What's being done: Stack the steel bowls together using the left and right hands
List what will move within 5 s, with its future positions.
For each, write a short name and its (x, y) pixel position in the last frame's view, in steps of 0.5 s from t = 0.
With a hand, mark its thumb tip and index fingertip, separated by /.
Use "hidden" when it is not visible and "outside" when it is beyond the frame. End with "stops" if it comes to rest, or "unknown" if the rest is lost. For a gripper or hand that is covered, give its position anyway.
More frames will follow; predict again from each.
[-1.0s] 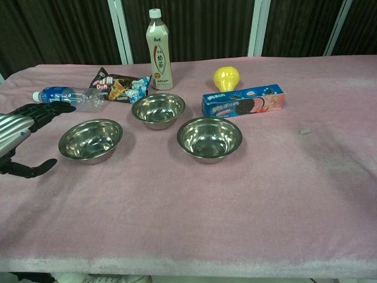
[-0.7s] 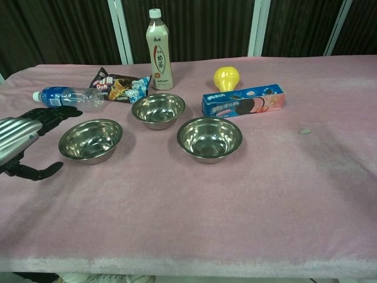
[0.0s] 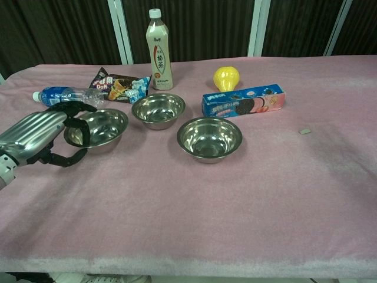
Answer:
steel bowl: (96, 130) (115, 90) (156, 105) (157, 109) stops
steel bowl: (210, 139) (210, 139) (210, 139) (210, 139) (210, 139) (209, 139) (211, 138) (226, 131) (218, 113) (180, 89) (156, 104)
left robot hand: (85, 150)/(86, 143) (107, 111)/(108, 104) (137, 124)/(146, 106) (79, 126)/(90, 87) outside outside outside outside outside outside outside
right robot hand: outside outside outside outside (276, 157)/(252, 123) (244, 160)/(228, 135) (217, 159)/(214, 149) (218, 149)/(214, 137) (212, 128)/(208, 116) (171, 99)/(165, 89) (146, 117)/(139, 109)

